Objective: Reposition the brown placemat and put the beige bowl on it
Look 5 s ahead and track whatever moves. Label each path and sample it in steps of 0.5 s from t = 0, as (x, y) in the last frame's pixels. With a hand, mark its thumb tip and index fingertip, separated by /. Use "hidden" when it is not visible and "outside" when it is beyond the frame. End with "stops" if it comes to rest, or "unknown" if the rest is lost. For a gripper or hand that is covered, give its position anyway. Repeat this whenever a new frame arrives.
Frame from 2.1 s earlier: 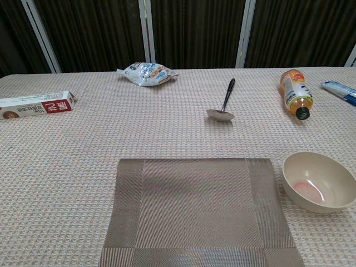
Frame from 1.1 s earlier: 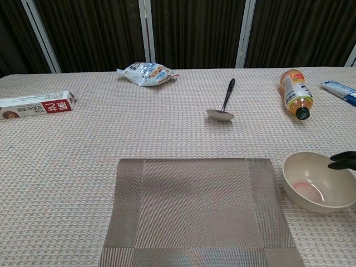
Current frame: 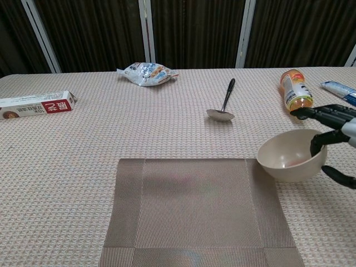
beige bowl: (292, 155) (317, 107) (349, 113) (355, 135) stops
left robot hand: outside outside outside outside outside (38, 218)/(79, 182) (91, 264)/(123, 243) (89, 266)/(123, 255) (95, 266)/(126, 260) (104, 266)/(130, 262) (108, 266)/(133, 266)
right robot hand: (323, 168)/(314, 156) (338, 117)/(332, 104) (355, 118)/(355, 105) outside outside outside outside outside outside outside outside

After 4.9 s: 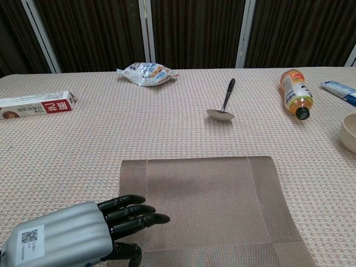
brown placemat: (205, 214) (205, 214) (205, 214) (206, 213) (207, 212) (208, 212) (208, 212) (206, 212) (206, 211) (208, 197) (198, 188)
left robot hand: (107, 266)/(132, 266) (112, 266)/(136, 266) (107, 266)/(130, 266) (109, 266)/(130, 266) (120, 266)/(139, 266) (126, 266)/(142, 266) (128, 266)/(141, 266) (129, 265)/(137, 266) (150, 206)/(156, 212) (154, 107)/(160, 106) (91, 96)/(96, 100)

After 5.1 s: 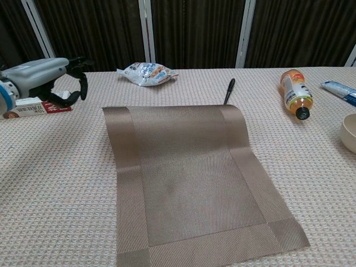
brown placemat: (196, 186) (197, 186) (197, 186) (197, 186) (197, 186) (196, 186) (194, 185) (196, 188) (216, 194) (263, 191) (276, 184)
left robot hand: (78, 94)/(83, 99) (28, 110)/(36, 72) outside outside outside outside outside outside outside outside outside
right robot hand: outside outside (350, 190)/(311, 135) (323, 243)/(259, 191) (309, 254)/(247, 208) (300, 247)/(243, 203) (285, 229)/(243, 197) (281, 216)/(278, 223) (313, 208)/(311, 218) (355, 156)/(352, 158) (355, 114)/(346, 107)

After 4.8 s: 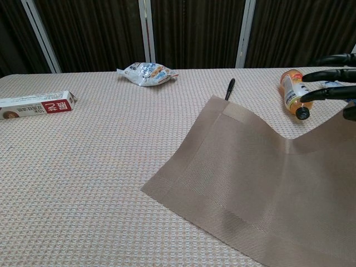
brown placemat: (278, 188) (273, 179) (273, 181) (273, 181) (273, 181) (273, 181) (273, 181) (275, 181) (277, 180) (277, 181) (272, 182)
left robot hand: outside outside outside (79, 165)/(114, 122) (112, 191)/(147, 159) (136, 201)/(170, 171) (141, 200)/(172, 174) (148, 196)/(175, 177) (154, 195)/(175, 184) (159, 193)/(172, 192) (156, 186)/(160, 192)
right robot hand: (355, 120)/(346, 115) (355, 106)/(346, 95) outside outside outside outside outside outside outside outside outside

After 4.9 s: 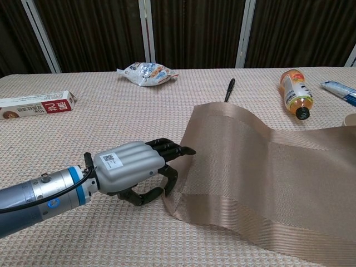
beige bowl: (355, 135) (355, 135) (355, 135) (355, 135) (355, 135) (355, 135) (355, 135) (355, 131) (352, 103) (278, 124) (209, 166)
brown placemat: (276, 182) (255, 182) (200, 192) (190, 203) (187, 205) stops
left robot hand: (162, 190)/(165, 195) (133, 173)/(137, 180) (58, 185)/(64, 191) (44, 236)/(48, 245) (20, 233)/(59, 185) (4, 224)/(70, 131) outside outside outside outside outside
right robot hand: outside outside outside outside outside outside outside outside (347, 127)/(355, 110) (287, 154)/(291, 138) (227, 193)/(229, 182)

